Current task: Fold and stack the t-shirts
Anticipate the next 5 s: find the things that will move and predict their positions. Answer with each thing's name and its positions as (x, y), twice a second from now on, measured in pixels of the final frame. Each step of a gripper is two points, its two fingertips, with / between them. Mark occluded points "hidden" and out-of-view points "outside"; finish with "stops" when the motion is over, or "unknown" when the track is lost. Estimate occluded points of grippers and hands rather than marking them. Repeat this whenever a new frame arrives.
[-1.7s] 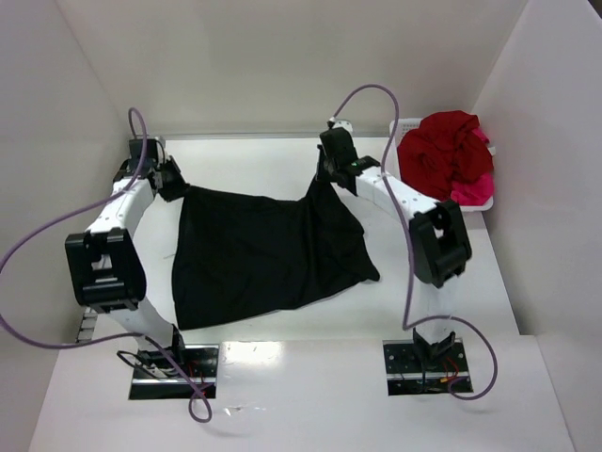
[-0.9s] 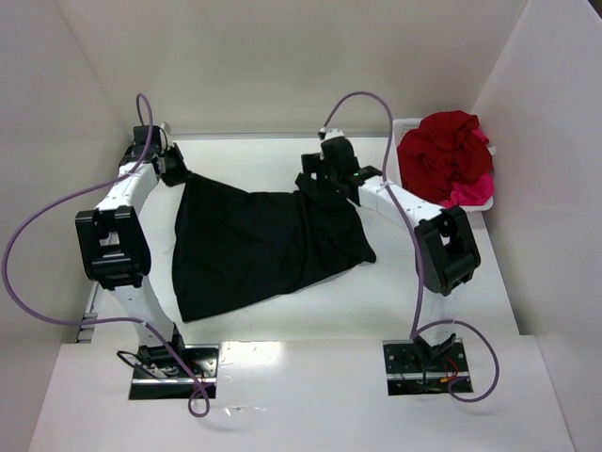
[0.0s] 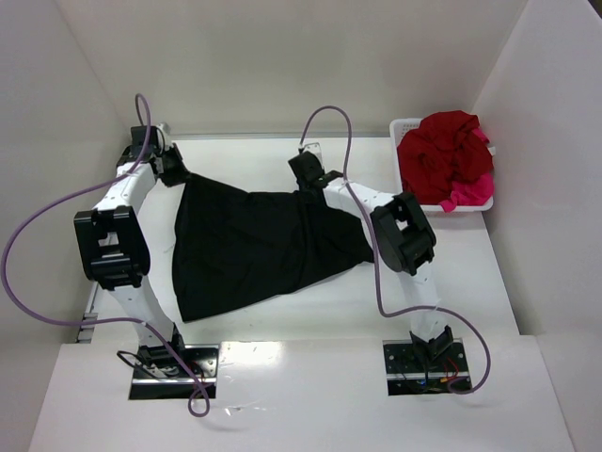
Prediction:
black t-shirt: (263, 239) (264, 238) (264, 236) (264, 236) (264, 236) (264, 236) (264, 236) (264, 236) (264, 236) (264, 236) (267, 223)
robot's left gripper: (193, 178)/(193, 178) (190, 178)/(190, 178) (191, 178)/(191, 178) (191, 178)/(191, 178) (192, 178)/(192, 178) (192, 178)/(192, 178) (193, 178)/(193, 178) (194, 178)/(194, 178) (194, 178)/(194, 178) (195, 178)/(195, 178) (187, 162)/(187, 162)
robot's right gripper: (314, 194)/(317, 194) (336, 161)/(336, 161) (340, 163)/(363, 166) (319, 175)/(342, 173) (343, 180)/(363, 181) (335, 175)/(351, 176) (335, 181)/(349, 181) (332, 179)/(351, 180) (333, 178)/(353, 180) (337, 183)/(338, 183) (346, 153)/(346, 153)

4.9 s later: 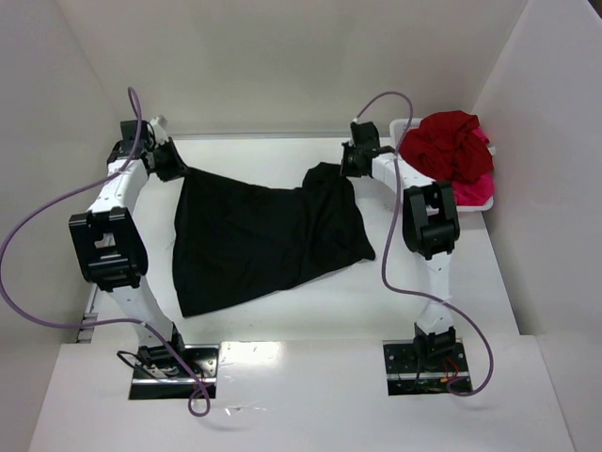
black t-shirt: (264, 233) (280, 172) (281, 153) (281, 188) (292, 187) (288, 156) (292, 157) (288, 199) (279, 200) (287, 111) (285, 154)
robot's left gripper: (191, 172)/(191, 172) (143, 96)/(143, 96) (136, 110)/(136, 110) (129, 125)/(129, 125) (162, 161)/(162, 161) (159, 134)/(159, 134) (127, 113)/(127, 113) (113, 148)/(113, 148) (160, 143)/(160, 143) (141, 104)/(141, 104) (179, 210)/(179, 210)
robot's right gripper: (343, 173)/(343, 173) (407, 62)/(407, 62) (419, 101)/(419, 101) (431, 112)/(431, 112) (395, 138)/(395, 138) (372, 116)/(372, 116) (408, 83)/(408, 83) (473, 99)/(473, 99) (375, 133)/(375, 133) (398, 75)/(398, 75) (376, 210)/(376, 210)

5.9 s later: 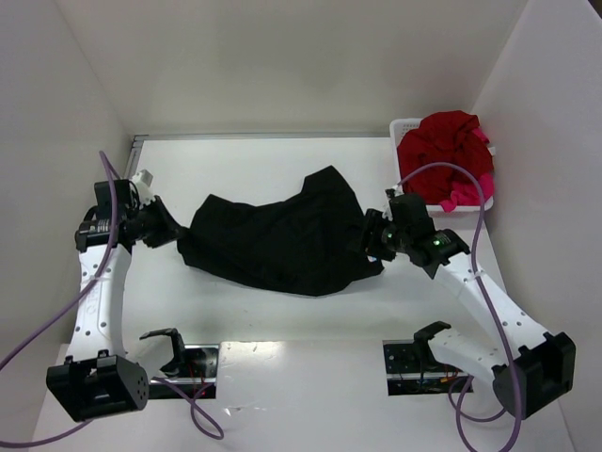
black t-shirt: (285, 239) (285, 240) (285, 242) (285, 242) (285, 242) (285, 242) (285, 242) (285, 242) (285, 242) (284, 212) (283, 174)
robot's left gripper: (185, 233)/(186, 232) (163, 216)/(188, 205) (175, 194)/(198, 182) (196, 189)/(214, 180) (195, 188)/(210, 179) (195, 190)/(210, 181) (197, 195)/(210, 185) (192, 197)/(209, 189) (207, 201)/(220, 195) (217, 201)/(217, 201) (195, 139)/(195, 139)
robot's right gripper: (348, 247)/(362, 251) (337, 207)/(365, 216) (332, 183)/(361, 188) (335, 178)/(360, 180) (333, 184)/(357, 184) (338, 191)/(355, 191) (344, 194)/(345, 194) (345, 194)/(346, 194) (345, 194)/(346, 194) (345, 192)/(346, 192) (349, 149)/(349, 149)

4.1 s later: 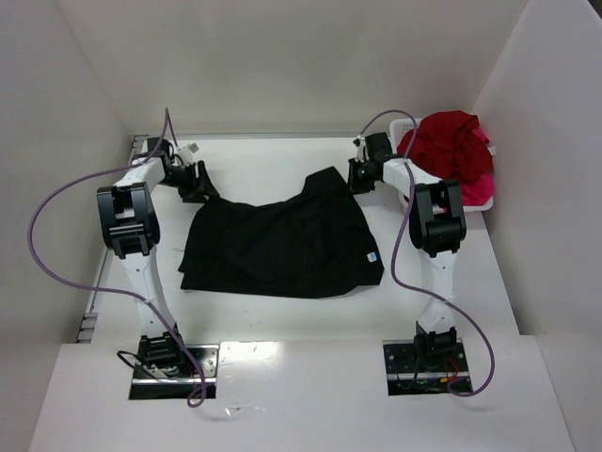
black t-shirt: (285, 242) (284, 203) (282, 165) (280, 133) (274, 131) (267, 123) (264, 124) (267, 143) (272, 139) (269, 138) (260, 147)
robot's left gripper: (209, 202)/(220, 197) (217, 199)/(217, 199) (185, 119)/(185, 119) (161, 104)/(161, 104) (143, 74)/(143, 74) (127, 50)/(127, 50) (115, 37)/(115, 37) (125, 74)/(125, 74) (122, 108)/(122, 108) (123, 99)/(123, 99) (119, 99)/(119, 99)
robot's right gripper: (345, 194)/(346, 194) (345, 190)/(346, 190) (354, 128)/(354, 128) (383, 83)/(384, 83) (394, 58)/(394, 58) (409, 47)/(409, 47) (413, 37)/(414, 37) (398, 64)/(399, 64) (398, 56)/(398, 56) (408, 33)/(408, 33) (394, 51)/(394, 51)

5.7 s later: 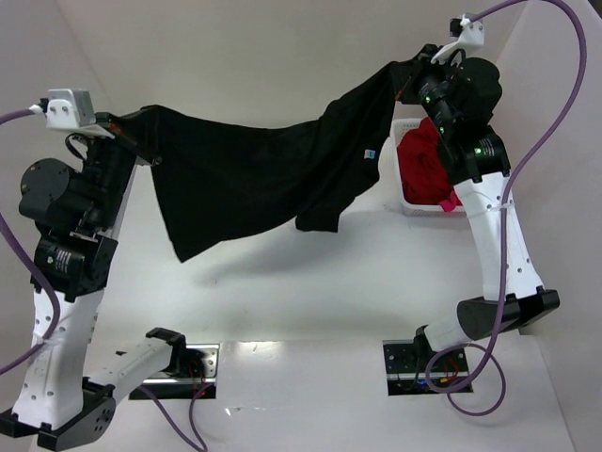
black t-shirt: (271, 167) (306, 165) (304, 144) (301, 126) (287, 150) (285, 159) (295, 151) (285, 129) (277, 185) (275, 240) (281, 228)
robot's left gripper: (160, 104)/(160, 104) (184, 115)/(184, 115) (178, 92)/(178, 92) (133, 68)/(133, 68) (96, 74)/(96, 74) (106, 83)/(106, 83) (169, 88)/(169, 88) (137, 69)/(137, 69) (81, 147)/(81, 147) (160, 154)/(160, 154) (187, 182)/(187, 182)
robot's right gripper: (393, 65)/(393, 65) (411, 66)/(411, 66) (418, 58)/(419, 58) (464, 46)/(465, 46) (480, 60)/(480, 60) (465, 72)/(465, 72) (412, 76)/(412, 76) (423, 53)/(423, 53) (471, 113)/(471, 113) (391, 134)/(391, 134) (361, 156)/(361, 156)

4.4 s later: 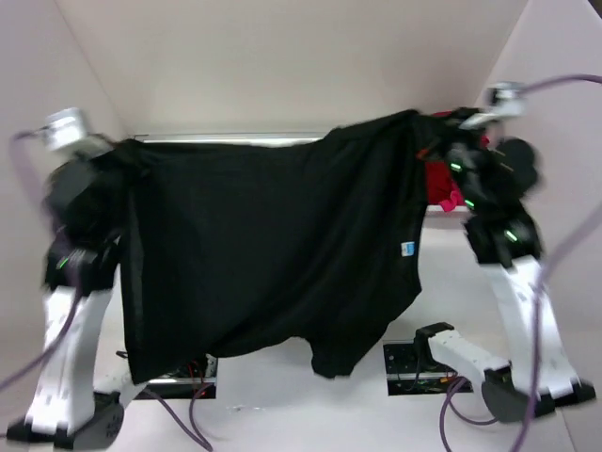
black t-shirt: (274, 242) (280, 230) (280, 213) (272, 197) (272, 207) (272, 214) stops
robot's left gripper: (133, 140)/(133, 140) (184, 180)/(184, 180) (185, 158)/(185, 158) (187, 140)/(187, 140) (190, 176)/(190, 176) (183, 181)/(183, 181) (185, 186)/(185, 186) (187, 188)/(187, 188) (179, 176)/(195, 167) (188, 154)/(204, 147) (191, 154)/(208, 148)
robot's right gripper: (413, 114)/(413, 114) (367, 160)/(367, 160) (350, 148)/(350, 148) (354, 131)/(354, 131) (353, 164)/(353, 164) (346, 177)/(346, 177) (344, 190)/(344, 190) (341, 205)/(342, 205) (331, 189)/(357, 190) (326, 165)/(351, 167) (327, 177)/(346, 179)

